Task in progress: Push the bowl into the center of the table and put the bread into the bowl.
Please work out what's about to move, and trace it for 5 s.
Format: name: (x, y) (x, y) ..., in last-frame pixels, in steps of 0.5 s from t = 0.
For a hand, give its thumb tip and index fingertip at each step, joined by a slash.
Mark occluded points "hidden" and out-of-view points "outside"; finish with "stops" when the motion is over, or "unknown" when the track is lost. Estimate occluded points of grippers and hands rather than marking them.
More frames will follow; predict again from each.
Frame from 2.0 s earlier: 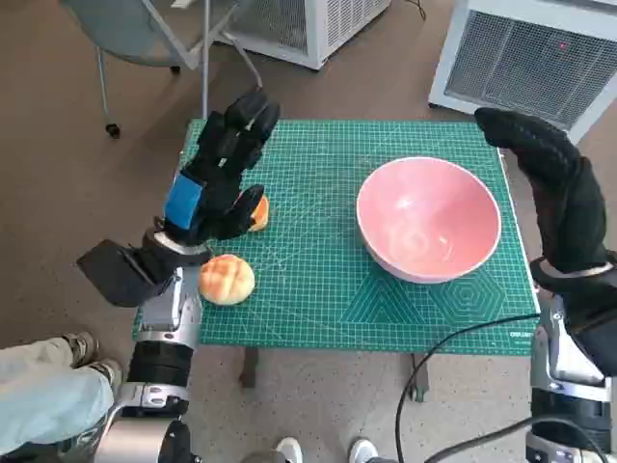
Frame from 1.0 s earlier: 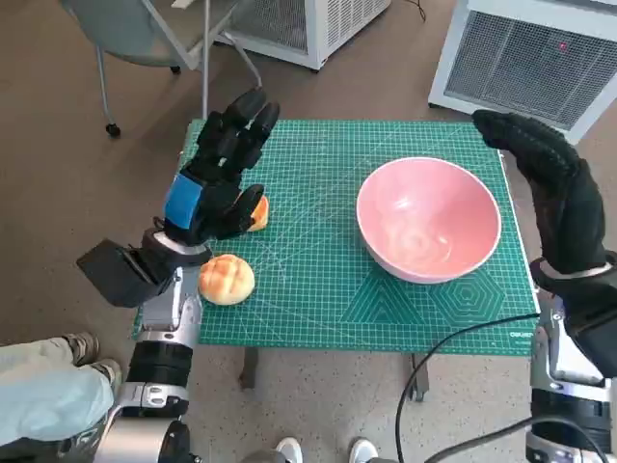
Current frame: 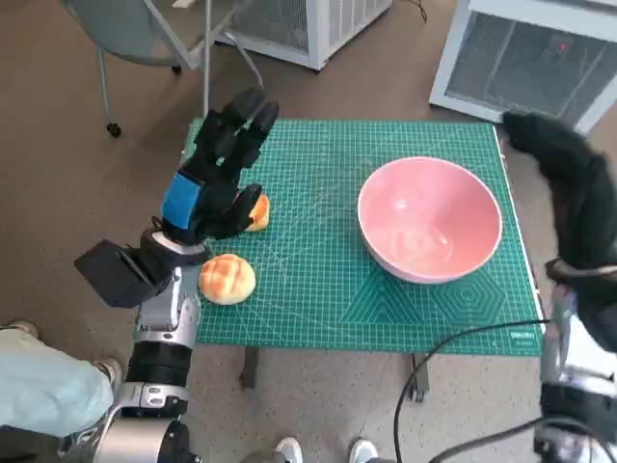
pink bowl: (428, 220) (428, 220) (428, 220) (428, 220) (423, 220) (397, 223) (373, 226) (359, 230) stops
hand on the left: (257, 187)/(274, 105) (253, 186)/(268, 104) (246, 188)/(262, 106) (239, 191)/(255, 109) (230, 195)/(245, 113) (216, 203)/(226, 119) (203, 211)/(209, 126) (198, 216)/(202, 131) (198, 214)/(203, 131) (202, 205)/(207, 128) (220, 192)/(228, 111)
hand on the right: (600, 159)/(505, 118) (611, 156)/(546, 120) (600, 160)/(551, 135) (576, 170)/(530, 158) (550, 176)/(508, 175) (520, 166)/(479, 165) (492, 157)/(451, 157) (471, 156)/(431, 157) (473, 148)/(430, 147) (523, 118)/(457, 94) (562, 160)/(463, 113)

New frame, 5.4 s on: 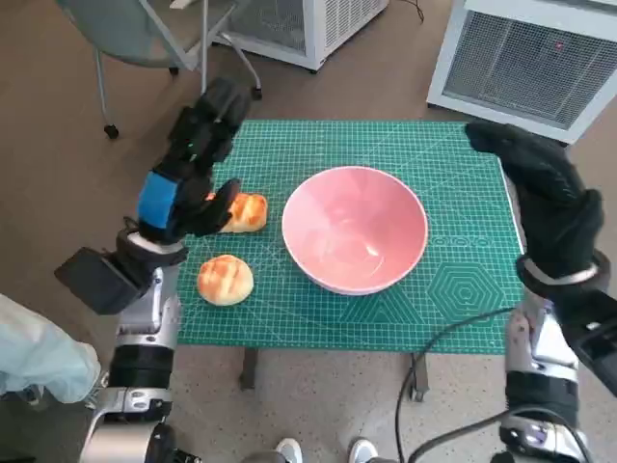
long bread roll: (233, 212) (233, 212) (233, 212) (233, 212) hidden hidden hidden (239, 213) (238, 211) (243, 184) (266, 156)
hand on the left: (235, 182)/(244, 96) (249, 182)/(252, 87) (255, 191)/(255, 91) (249, 208)/(252, 114) (246, 218)/(249, 138) (242, 228)/(247, 162) (242, 231)/(250, 176) (243, 231)/(256, 184) (242, 230)/(258, 187) (248, 201)/(260, 161) (266, 176)/(280, 132)
hand on the right: (594, 194)/(469, 128) (607, 196)/(480, 126) (614, 197)/(487, 126) (613, 196)/(486, 126) (611, 194)/(485, 126) (609, 193)/(484, 126) (607, 194)/(482, 127) stops

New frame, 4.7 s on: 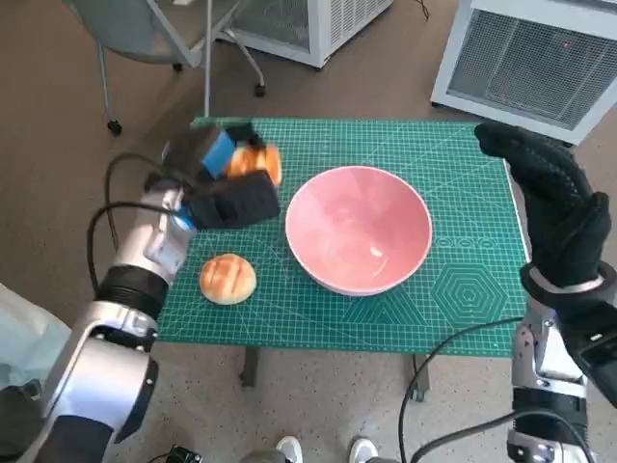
long bread roll: (246, 166) (280, 149) (311, 151) (338, 182) (365, 213) (358, 228) (350, 233) (354, 237) stops
hand on the left: (253, 183)/(261, 143) (275, 171)/(292, 125) (299, 174)/(323, 128) (325, 201)/(353, 162) (352, 228)/(384, 197) (352, 242)/(399, 198) (320, 245)/(368, 169) (266, 249)/(302, 155) (232, 258)/(257, 162) (226, 270)/(251, 184) (228, 282)/(255, 208)
hand on the right: (602, 196)/(478, 130) (604, 196)/(479, 130) (606, 197)/(480, 131) (606, 200)/(481, 134) (606, 202)/(481, 138) (606, 204)/(481, 139) (600, 203)/(479, 138) (595, 204)/(475, 139) (594, 205)/(473, 139) stops

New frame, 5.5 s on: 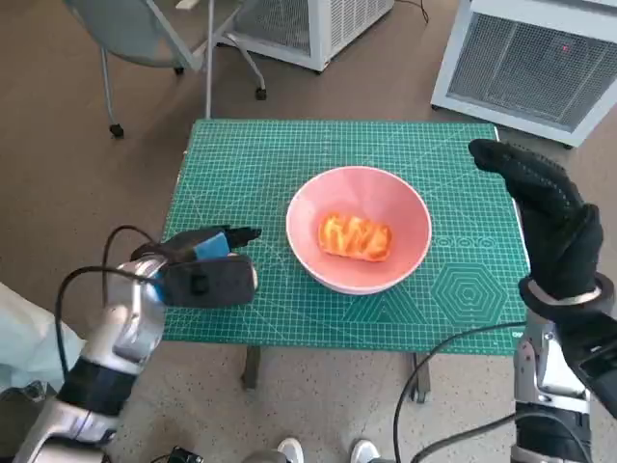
round bread bun: (227, 280) (227, 268) (228, 255) (227, 240) (254, 220) (299, 205) (344, 189) (360, 197) (368, 210) stops
hand on the left: (229, 294)/(259, 232) (240, 287)/(262, 228) (237, 280)/(260, 233) (236, 265)/(260, 229) (263, 247)/(288, 214) (308, 231)/(335, 200) (353, 214)/(382, 187) (364, 223)/(400, 179) (367, 238)/(411, 172) (355, 227)/(394, 150) (340, 209)/(369, 123)

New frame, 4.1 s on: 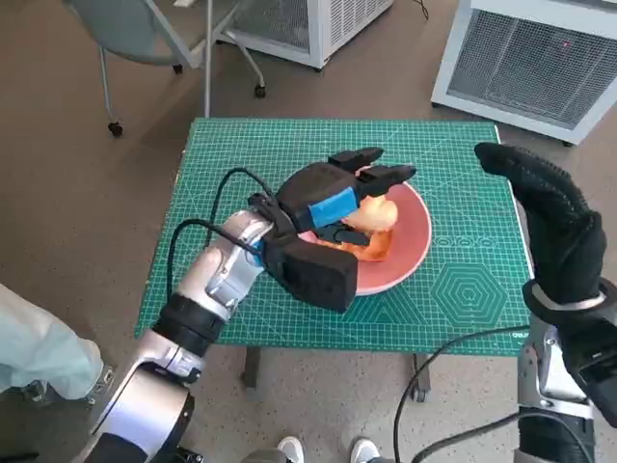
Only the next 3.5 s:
hand on the left: (367, 241)/(414, 171) (352, 223)/(389, 144) (337, 206)/(364, 118) (322, 188)/(339, 92) (306, 188)/(328, 88) (299, 183)/(320, 80) (296, 181)/(316, 75) (297, 179)/(317, 69)
hand on the right: (595, 216)/(478, 149) (595, 210)/(478, 143) (595, 205)/(478, 138) (596, 199)/(477, 132) (590, 192)/(471, 125) (589, 185)/(468, 118) (588, 179)/(467, 115) (588, 176)/(467, 113)

